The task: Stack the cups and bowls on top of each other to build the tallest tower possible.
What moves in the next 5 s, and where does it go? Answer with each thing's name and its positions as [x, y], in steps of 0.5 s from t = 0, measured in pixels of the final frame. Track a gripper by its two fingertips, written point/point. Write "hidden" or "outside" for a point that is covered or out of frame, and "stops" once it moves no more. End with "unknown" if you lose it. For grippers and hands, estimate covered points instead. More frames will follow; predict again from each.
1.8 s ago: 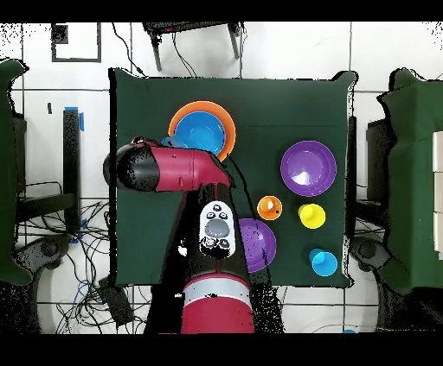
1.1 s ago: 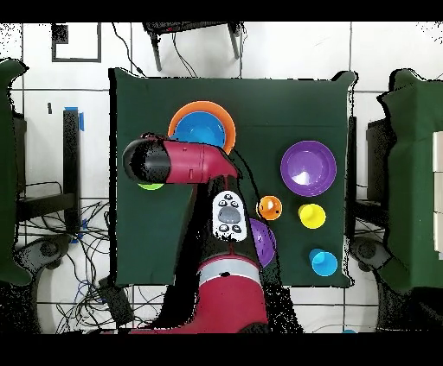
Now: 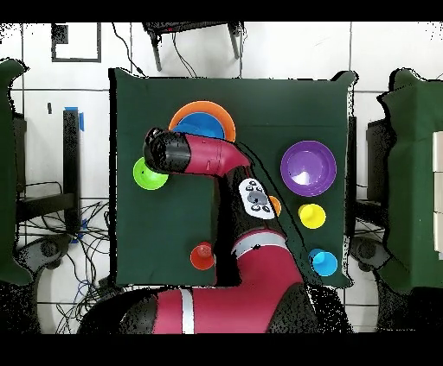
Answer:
small blue bowl: [189, 144] [188, 141] [195, 139] [201, 140] stops
gripper: [167, 139]/[167, 139] [165, 135]/[165, 135] [171, 131]/[171, 131] [182, 133]/[182, 133] [186, 139]/[186, 139] [182, 135]/[195, 139] [181, 131]/[195, 135] [167, 129]/[181, 132] [156, 144]/[170, 146] [157, 167]/[171, 168] [155, 176]/[169, 177]

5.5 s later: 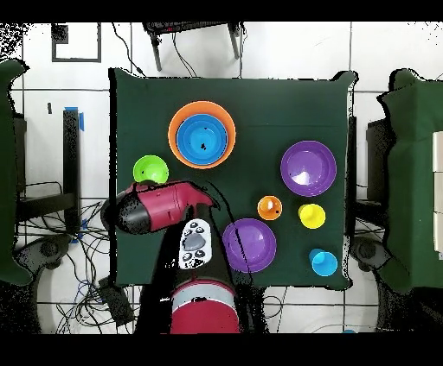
small green bowl: [151, 172] [151, 172] [151, 172] [151, 172] [151, 172] [151, 172] [151, 171] [153, 169] [156, 163] [157, 160] [157, 160]
gripper: [154, 183]/[168, 183] [159, 187]/[173, 188] [166, 189]/[179, 190] [167, 193]/[180, 194] [161, 193]/[174, 194] [152, 193]/[164, 194] [142, 190]/[155, 192] [145, 185]/[158, 188] [149, 179]/[162, 181] [142, 173]/[155, 176] [141, 171]/[154, 174]

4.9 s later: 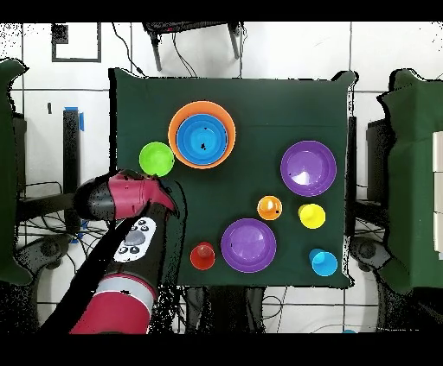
gripper: [140, 171]/[153, 174] [141, 163]/[154, 166] [137, 147]/[150, 150] [129, 138]/[143, 141] [130, 136]/[143, 140] [137, 134]/[150, 139] [148, 134]/[161, 140] [152, 134]/[164, 140] [149, 138]/[161, 143] [139, 143]/[152, 148] [138, 144]/[150, 149]

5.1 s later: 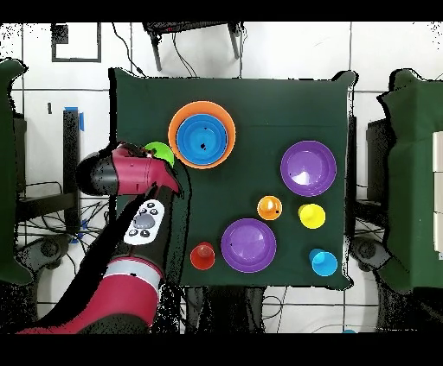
gripper: [138, 144]/[151, 148] [146, 141]/[159, 146] [151, 146]/[164, 150] [147, 152]/[159, 155] [141, 155]/[153, 157] [139, 151]/[151, 154] [142, 143]/[155, 146] [138, 142]/[151, 146] [134, 143]/[147, 148] [128, 144]/[141, 149] [122, 148]/[135, 152]

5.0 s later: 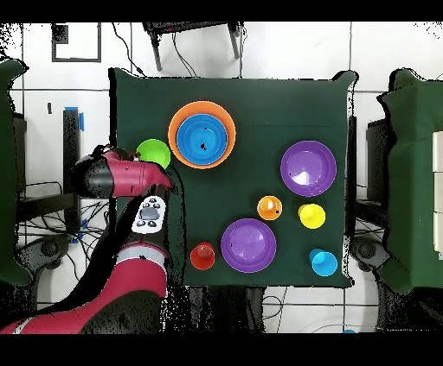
gripper: [122, 148]/[135, 152] [126, 147]/[139, 152] [137, 147]/[150, 151] [144, 148]/[156, 153] [146, 149]/[159, 153] [147, 148]/[159, 152] [145, 149]/[158, 153] [145, 150]/[157, 154] [143, 151]/[156, 155] [135, 154]/[148, 158] [130, 159]/[143, 162]

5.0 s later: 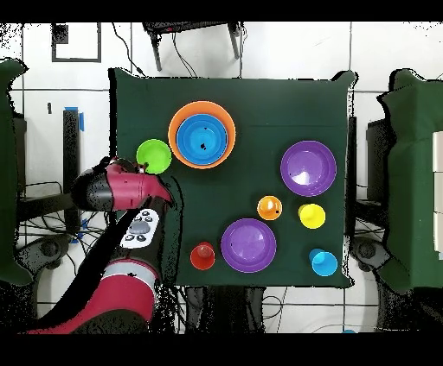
small blue bowl: [203, 140] [203, 140] [206, 140] [206, 140] [210, 139] [215, 138] stops
medium blue bowl: [202, 139] [202, 139] [205, 139] [205, 139] [210, 139] [215, 137] stops
large orange bowl: [202, 135] [202, 135] [205, 135] [205, 135] [210, 134] [214, 133] stops
small green bowl: [154, 157] [154, 157] [164, 155] [164, 155] [169, 155] [174, 152] [166, 155] [164, 155] [162, 157] [176, 155] [194, 152]
gripper: [130, 159]/[143, 162] [136, 159]/[148, 163] [146, 151]/[158, 155] [141, 152]/[153, 156] [154, 151]/[155, 151] [158, 144]/[158, 144] [150, 147]/[150, 147] [146, 146]/[146, 146] [145, 148]/[145, 148] [159, 145]/[159, 145] [178, 142]/[178, 142]

